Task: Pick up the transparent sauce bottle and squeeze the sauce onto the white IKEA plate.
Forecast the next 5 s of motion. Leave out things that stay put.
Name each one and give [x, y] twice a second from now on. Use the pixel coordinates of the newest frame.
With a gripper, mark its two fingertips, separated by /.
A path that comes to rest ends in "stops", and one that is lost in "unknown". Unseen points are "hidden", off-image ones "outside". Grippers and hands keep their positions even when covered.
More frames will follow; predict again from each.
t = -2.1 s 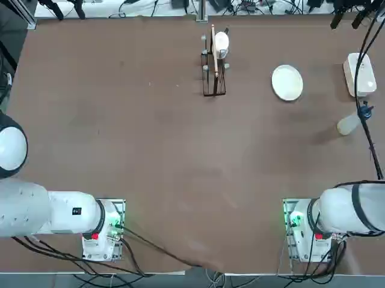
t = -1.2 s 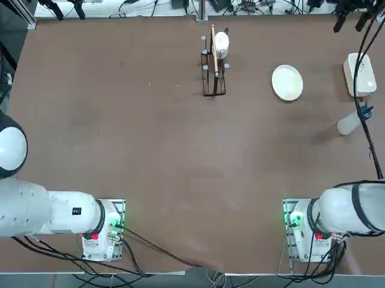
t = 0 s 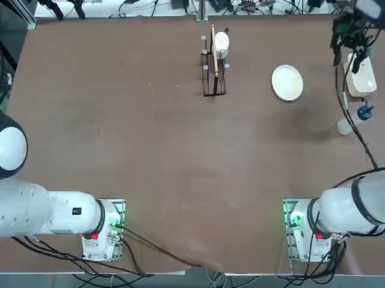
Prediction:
transparent sauce bottle with blue cap: [353, 121] [353, 121] [353, 121] [353, 121] [353, 121] [353, 121] [353, 121] [353, 121] [355, 118] [350, 110] [324, 90]
right gripper: [336, 66]/[354, 72] [342, 82]/[353, 74] [344, 97]/[349, 82] [345, 110]/[349, 94] [350, 118]/[353, 102] [354, 124]/[356, 108] [356, 125]/[356, 110] [359, 125]/[356, 112] [361, 121]/[357, 108] [356, 112]/[352, 100] [332, 90]/[328, 81]

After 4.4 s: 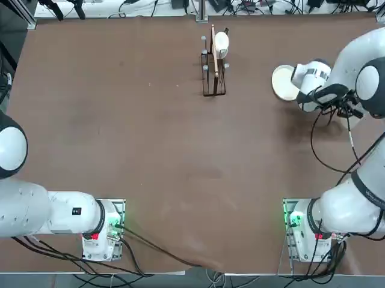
transparent sauce bottle with blue cap: [356, 115] [330, 95] [305, 74] [284, 66] [270, 71] [261, 73] [262, 72] [265, 73] [268, 68] [276, 67] [282, 69]
right gripper: [362, 117]/[359, 104] [338, 96]/[334, 86] [314, 74]/[309, 67] [294, 67]/[291, 61] [276, 74]/[280, 68] [266, 77]/[273, 72] [266, 78]/[272, 73] [269, 79]/[273, 74] [272, 75]/[276, 71] [280, 74]/[282, 67] [288, 76]/[287, 67]

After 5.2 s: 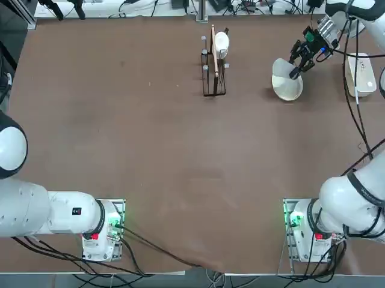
transparent sauce bottle with blue cap: [286, 70] [285, 72] [280, 76] [274, 75] [272, 70] [274, 63] [273, 71] [272, 77] [273, 76] [282, 71] [289, 71]
right gripper: [292, 78]/[289, 68] [291, 80]/[289, 71] [286, 85]/[284, 75] [279, 84]/[278, 73] [276, 78]/[276, 68] [277, 71]/[277, 62] [276, 79]/[276, 70] [277, 83]/[276, 74] [278, 80]/[278, 71] [288, 73]/[285, 65] [296, 73]/[292, 65]

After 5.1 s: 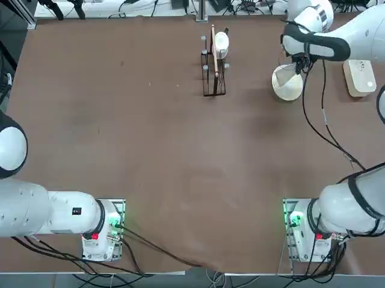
transparent sauce bottle with blue cap: [291, 71] [314, 77] [337, 86] [355, 102] [361, 115] [359, 121] [357, 123] stops
right gripper: [298, 73]/[294, 65] [321, 79]/[317, 70] [345, 87]/[340, 77] [361, 105]/[357, 93] [367, 118]/[363, 106] [365, 124]/[361, 112] [363, 126]/[360, 113] [363, 127]/[359, 113] stops

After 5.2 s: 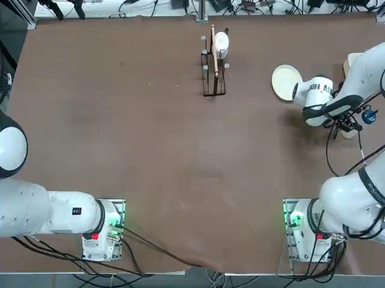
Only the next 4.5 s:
right gripper: [362, 129]/[360, 111] [359, 131]/[357, 112] [349, 122]/[348, 104] [334, 106]/[336, 90] [325, 86]/[331, 76] [320, 66]/[333, 65] [322, 47]/[342, 50] [329, 35]/[352, 36] [325, 27]/[347, 28] [318, 22]/[339, 23]

